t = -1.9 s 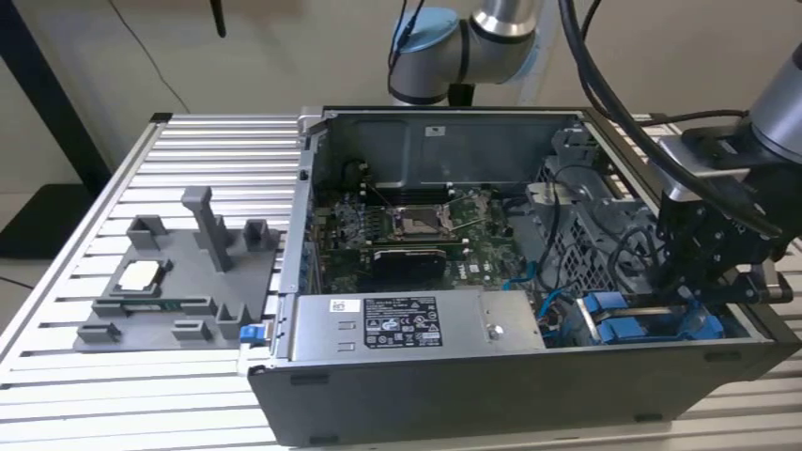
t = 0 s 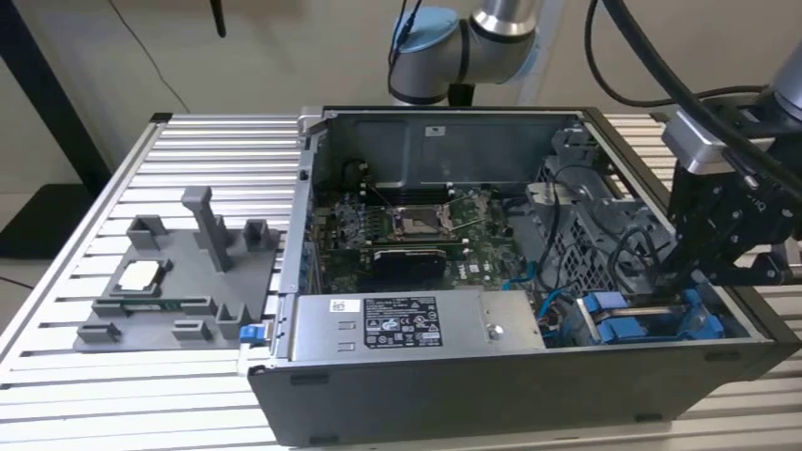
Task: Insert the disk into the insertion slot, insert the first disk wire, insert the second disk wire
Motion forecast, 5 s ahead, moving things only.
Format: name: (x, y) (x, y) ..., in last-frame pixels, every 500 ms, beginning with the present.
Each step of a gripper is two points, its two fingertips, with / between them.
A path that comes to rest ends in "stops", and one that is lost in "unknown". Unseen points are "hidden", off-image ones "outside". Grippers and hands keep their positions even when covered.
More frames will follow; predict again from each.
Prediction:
gripper: (671, 269)/(680, 284) (672, 267)/(682, 283) (672, 267)/(682, 282) (675, 265)/(684, 280) (676, 263)/(686, 278) (677, 262)/(687, 277) (682, 262)/(692, 277) (686, 261)/(696, 276) (691, 261)/(701, 276) stops

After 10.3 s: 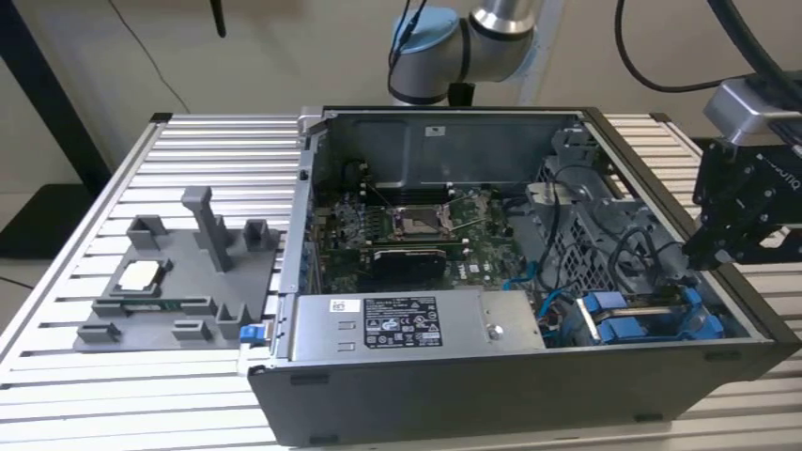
gripper: (692, 252)/(702, 266) (695, 256)/(698, 261) (696, 258)/(697, 259) (696, 258)/(697, 259) (696, 259)/(697, 260) (699, 261)/(700, 262) (700, 257)/(709, 271) (694, 249)/(702, 263) (690, 240)/(697, 254) (688, 236)/(694, 251) (690, 237)/(694, 248)

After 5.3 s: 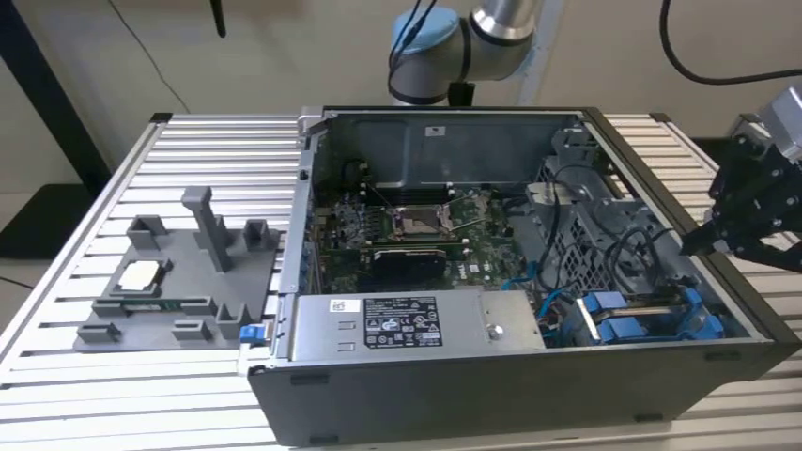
black disk cable: (649, 243) (650, 241) (640, 234) (633, 232) (627, 233) (625, 234) (624, 234) (622, 235) (621, 237) (620, 241) (619, 244)
gripper: (693, 242)/(695, 248) (694, 239)/(697, 245) (686, 232)/(688, 237) (674, 229)/(676, 234) (660, 229)/(661, 235) (653, 231)/(655, 236) (653, 231)/(655, 236) (648, 231)/(650, 237) (644, 235)/(646, 241) (644, 241)/(646, 247) (644, 246)/(646, 252)

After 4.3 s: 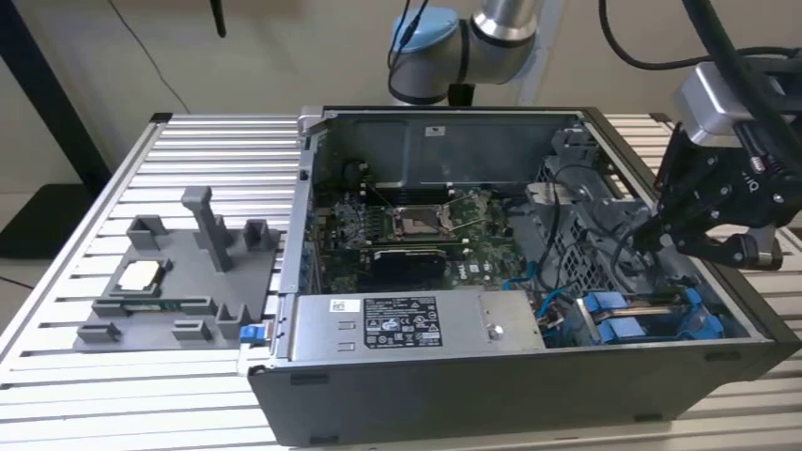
gripper: (644, 238)/(646, 244) (644, 245)/(646, 251) (644, 246)/(646, 252) (643, 247)/(645, 252) (642, 249)/(644, 255) (642, 251)/(644, 257) (642, 252)/(644, 257) (641, 253)/(643, 258) stops

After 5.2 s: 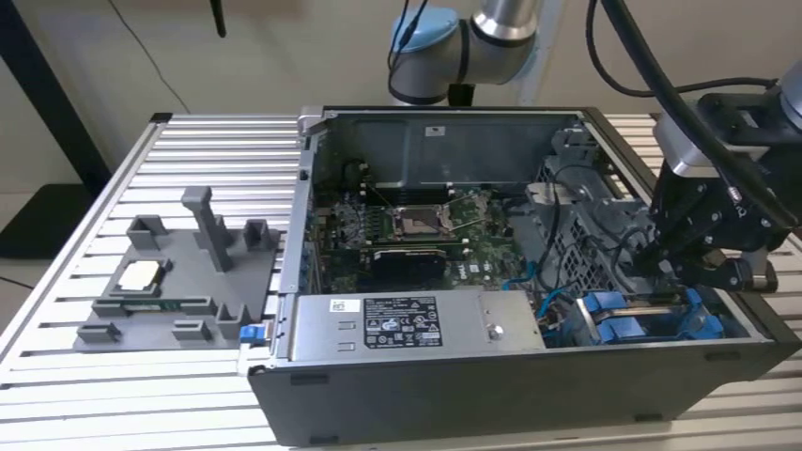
gripper: (644, 262)/(647, 268) (651, 274)/(653, 280) (654, 281)/(657, 287) (652, 282)/(655, 288) (649, 280)/(652, 285) (650, 280)/(652, 285) (650, 281)/(653, 287) (650, 282)/(653, 288) (649, 285)/(651, 290) (647, 285)/(651, 294) (651, 276)/(657, 289)

